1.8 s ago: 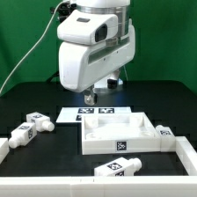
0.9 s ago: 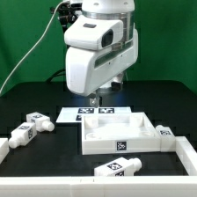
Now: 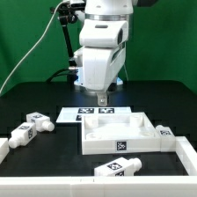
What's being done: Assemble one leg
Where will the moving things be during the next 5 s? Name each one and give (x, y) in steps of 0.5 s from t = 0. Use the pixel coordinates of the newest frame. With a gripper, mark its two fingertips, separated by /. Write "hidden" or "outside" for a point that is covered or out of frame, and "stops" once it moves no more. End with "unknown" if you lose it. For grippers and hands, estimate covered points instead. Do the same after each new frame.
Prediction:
white square tabletop: (119, 134) (119, 134) (119, 134) (119, 134) (119, 134) (119, 134) (111, 135) (106, 139) (108, 150) (113, 155) (121, 155)
white table leg: (117, 169) (117, 169) (117, 169) (117, 169) (117, 169) (117, 169) (117, 169) (117, 169) (117, 173) (116, 175) (116, 175)
gripper: (103, 103)/(110, 92) (103, 105)/(103, 97) (104, 107)/(104, 100) (116, 112)/(117, 103) (112, 122)/(114, 112) (108, 126)/(110, 115) (109, 122)/(109, 120) (107, 122)/(108, 121) (105, 134)/(105, 133) (109, 137)/(109, 136) (117, 136)/(117, 135)

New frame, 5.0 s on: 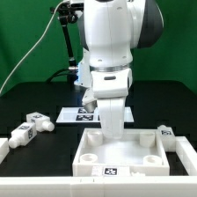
gripper: (117, 136)/(117, 135) (112, 132)/(113, 122) (76, 107)/(83, 100) (66, 109)/(69, 102) (29, 109)/(35, 101) (11, 109)/(30, 102) (1, 107)/(29, 103) (7, 113)/(37, 112) (10, 118)/(38, 118) (13, 129)/(38, 130) (16, 135)/(33, 135)

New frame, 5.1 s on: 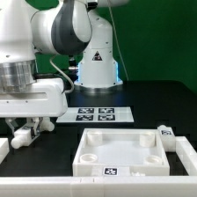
white table leg: (26, 135) (36, 127) (43, 123) (48, 123) (53, 123) (58, 123) (57, 123) (59, 131) (59, 134) stops
gripper: (18, 135)/(32, 135) (31, 125)/(43, 125) (37, 123)/(48, 123) (47, 121)/(53, 123) (56, 122)/(57, 125) (59, 121)/(55, 125) (56, 121)/(48, 126) (59, 122)/(47, 129) (64, 110)/(45, 121) (59, 112)/(54, 121) (62, 113)/(79, 118)

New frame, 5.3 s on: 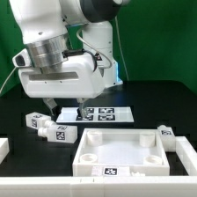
gripper: (58, 114)/(79, 117) (54, 118)/(85, 115) (60, 121)/(88, 115) (60, 122)/(75, 117) (65, 122)/(75, 118) (77, 124)/(92, 121) (80, 121)/(96, 116) (62, 118)/(80, 114) (69, 121)/(87, 116) (65, 118)/(82, 112) (65, 119)/(83, 113)

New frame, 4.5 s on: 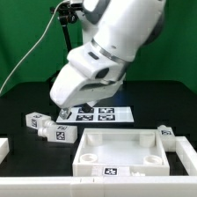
white table leg: (59, 134) (59, 134) (59, 134) (59, 134) (59, 134) (59, 134) (59, 134) (59, 134) (59, 130) (60, 115) (55, 103)
gripper: (65, 118)/(82, 112) (65, 119)/(83, 113) (68, 122)/(82, 112) (65, 124)/(78, 113) (58, 126)/(69, 113) (61, 128)/(73, 117) (62, 132)/(74, 120) (61, 135)/(73, 123) (63, 134)/(71, 126) (65, 116)/(70, 111) (59, 101)/(64, 96)

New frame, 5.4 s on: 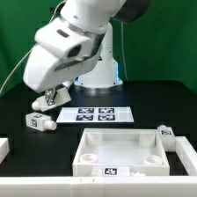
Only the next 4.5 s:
white table leg: (52, 100) (51, 101) (58, 100) (65, 100) (82, 98) (119, 95) (135, 98) (154, 110) (153, 120) (150, 124)
gripper: (52, 97)/(59, 93) (47, 97)/(57, 93) (58, 94)/(69, 91) (74, 90)/(85, 89) (68, 90)/(80, 89) (125, 84)/(137, 83) (121, 87)/(134, 85) (153, 104)/(167, 102) (143, 108)/(159, 106) (143, 116)/(158, 114)

